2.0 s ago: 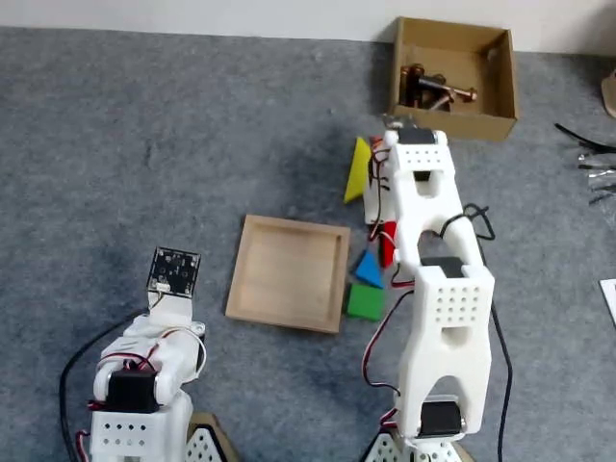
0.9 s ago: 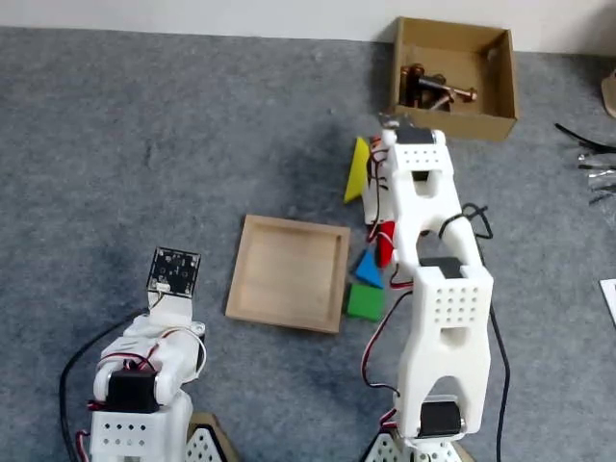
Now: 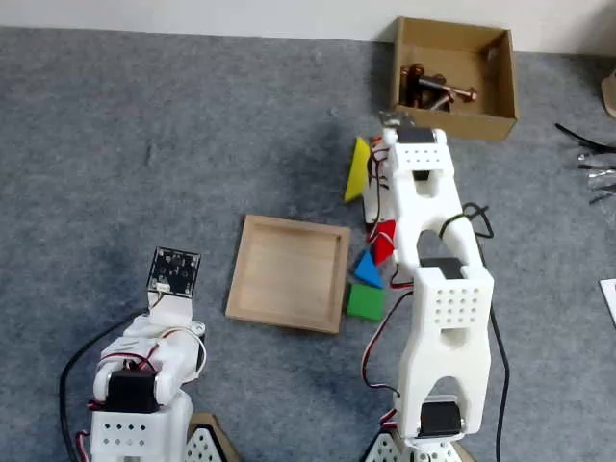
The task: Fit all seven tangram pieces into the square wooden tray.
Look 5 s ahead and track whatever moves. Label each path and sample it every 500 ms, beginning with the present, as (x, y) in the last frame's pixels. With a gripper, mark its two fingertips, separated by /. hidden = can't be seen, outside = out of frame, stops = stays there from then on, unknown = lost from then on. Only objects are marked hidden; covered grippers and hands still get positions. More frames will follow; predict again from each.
red triangle: (394, 226) (391, 230) (391, 247) (392, 252) (391, 252) (391, 252) (391, 247) (395, 242) stops
right gripper: (378, 220)/(407, 218) (378, 220)/(405, 218) (380, 229)/(408, 225) (380, 234)/(416, 234) (376, 245)/(415, 245) (373, 258)/(410, 258) (371, 256)/(407, 259) (391, 260)/(425, 265) (385, 241)/(419, 249) (369, 232)/(405, 243) (369, 244)/(405, 252)

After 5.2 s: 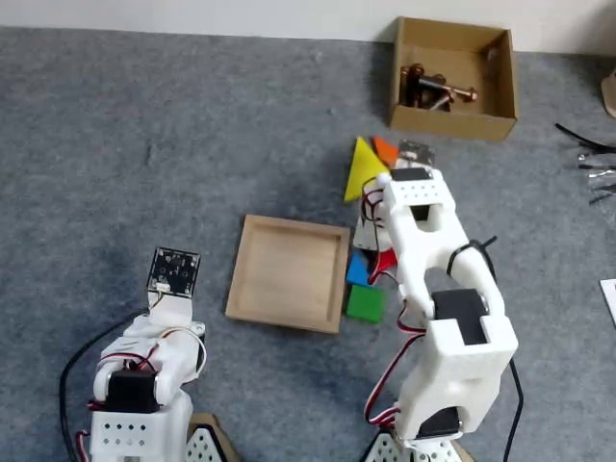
right gripper: (371, 250)/(408, 256) (387, 252)/(423, 253) (396, 252)/(431, 249) (393, 248)/(427, 242) (390, 244)/(423, 236) (390, 242)/(421, 234) (390, 240)/(418, 234) (392, 239)/(416, 233) stops

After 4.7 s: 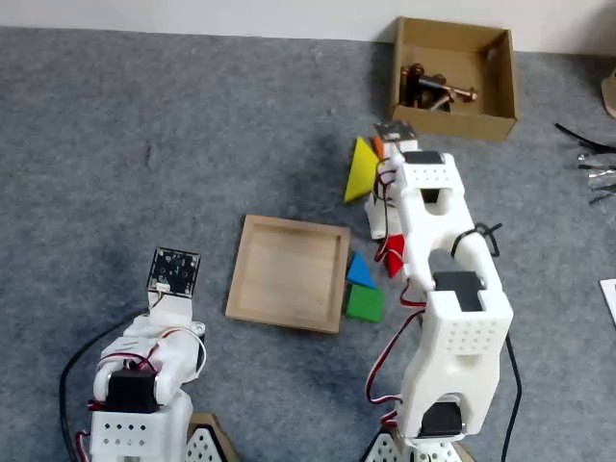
red triangle: (404, 236) (403, 243) (403, 257) (403, 257) (403, 257) (403, 257) (402, 258) stops
right gripper: (389, 236)/(411, 232) (389, 240)/(412, 237) (388, 253)/(413, 251) (388, 253)/(414, 252) (388, 253)/(415, 252) (388, 253)/(415, 252) (387, 254)/(414, 254) (386, 256)/(412, 255) (385, 257)/(411, 257) (384, 258)/(409, 257) (377, 256)/(404, 254)

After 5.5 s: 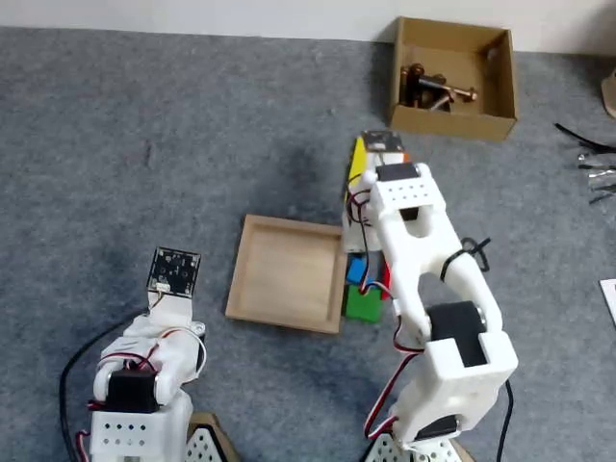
right gripper: (366, 252)/(397, 249) (371, 253)/(403, 252) (376, 255)/(410, 255) (377, 261)/(410, 261) (377, 263)/(410, 262) (378, 254)/(410, 252) (378, 254)/(410, 252) (377, 260)/(409, 257) stops

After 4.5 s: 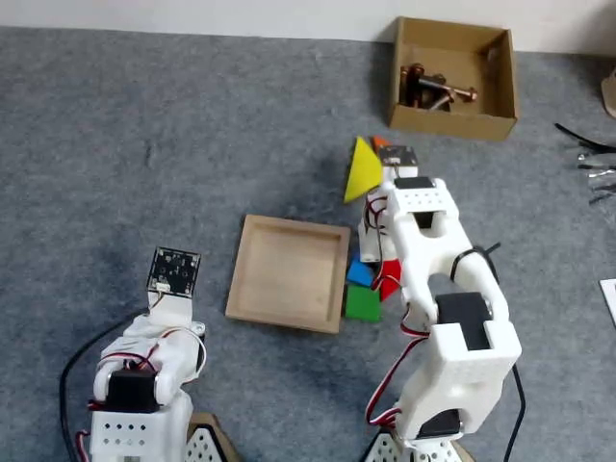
red triangle: (398, 262) (398, 262) (398, 263) (394, 260) (393, 259) (396, 265) (398, 260) (398, 268) (397, 270) (394, 273) (381, 271)
right gripper: (378, 260)/(405, 257) (380, 260)/(404, 257) (381, 260)/(403, 258) (375, 254)/(398, 252) (372, 257)/(396, 253) (376, 262)/(398, 258) (379, 262)/(402, 257) (385, 259)/(403, 256) (386, 259)/(401, 256) (385, 258)/(398, 256) (374, 256)/(386, 254)

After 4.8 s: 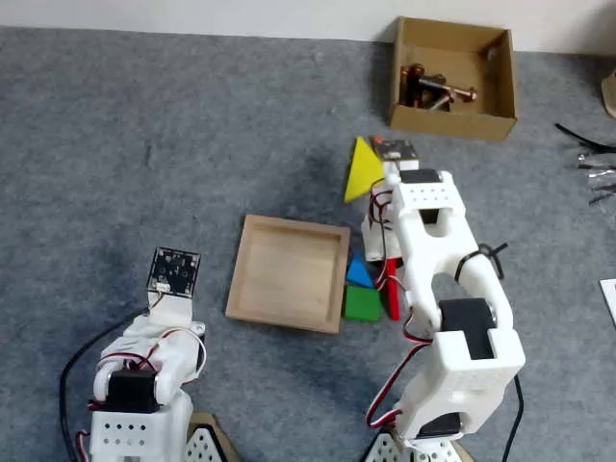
red triangle: (392, 274) (366, 266) (339, 258) (315, 256) (300, 272) (301, 274) (312, 275) (319, 280) stops
right gripper: (385, 258)/(397, 256) (359, 253)/(370, 250) (332, 248)/(344, 244) (307, 249)/(319, 244) (292, 269)/(303, 264) (291, 269)/(305, 264) (302, 267)/(325, 257) (309, 260)/(333, 251) (339, 260)/(359, 253) (352, 275)/(369, 269) (354, 278)/(371, 272)

